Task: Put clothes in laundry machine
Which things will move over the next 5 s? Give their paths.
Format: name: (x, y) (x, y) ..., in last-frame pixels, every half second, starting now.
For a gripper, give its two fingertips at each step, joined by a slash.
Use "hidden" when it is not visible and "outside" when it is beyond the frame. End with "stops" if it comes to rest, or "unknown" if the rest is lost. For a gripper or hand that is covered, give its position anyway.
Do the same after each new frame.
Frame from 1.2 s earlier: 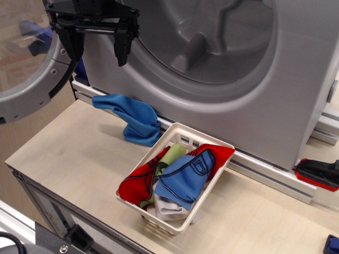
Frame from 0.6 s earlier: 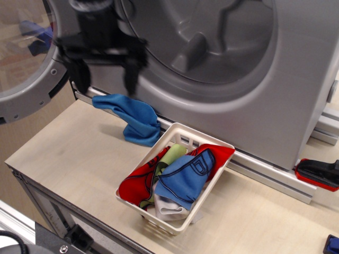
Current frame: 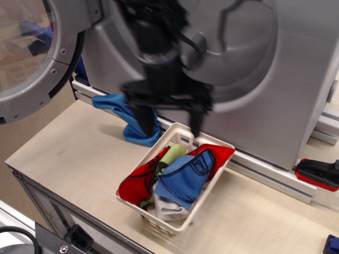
blue cloth pants with black stitching: (185, 178) (185, 178) (185, 178) (185, 180) (185, 182) (184, 178) (191, 141) (188, 78) (172, 25) (189, 33) (198, 42)
red cloth with black markings: (169, 175) (169, 175) (169, 175) (169, 176) (169, 177) (164, 176) (186, 138) (194, 74) (175, 34) (191, 38) (199, 42)
light green cloth: (163, 170) (163, 170) (163, 170) (163, 171) (165, 175) (166, 176) (181, 148) (184, 96) (174, 47) (186, 44) (193, 42)
black robot gripper: (149, 134)/(195, 137) (167, 153)/(211, 164) (166, 158)/(206, 170) (160, 163)/(199, 174) (171, 175)/(202, 184) (177, 175)/(192, 179) (185, 137)/(198, 139) (181, 72)/(197, 74) (174, 17)/(185, 19) (188, 23)/(200, 24) (196, 30)/(209, 32)

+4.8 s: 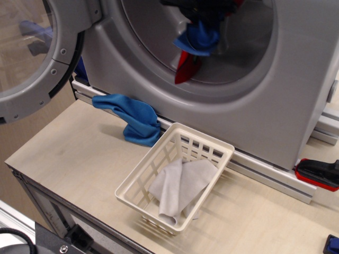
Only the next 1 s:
blue cloth pants with black stitching: (199, 37) (198, 49) (204, 68)
red cloth with black markings: (200, 40) (197, 46) (216, 52)
black robot gripper: (197, 26)/(210, 28) (194, 36)/(208, 37) (179, 41)/(217, 43)

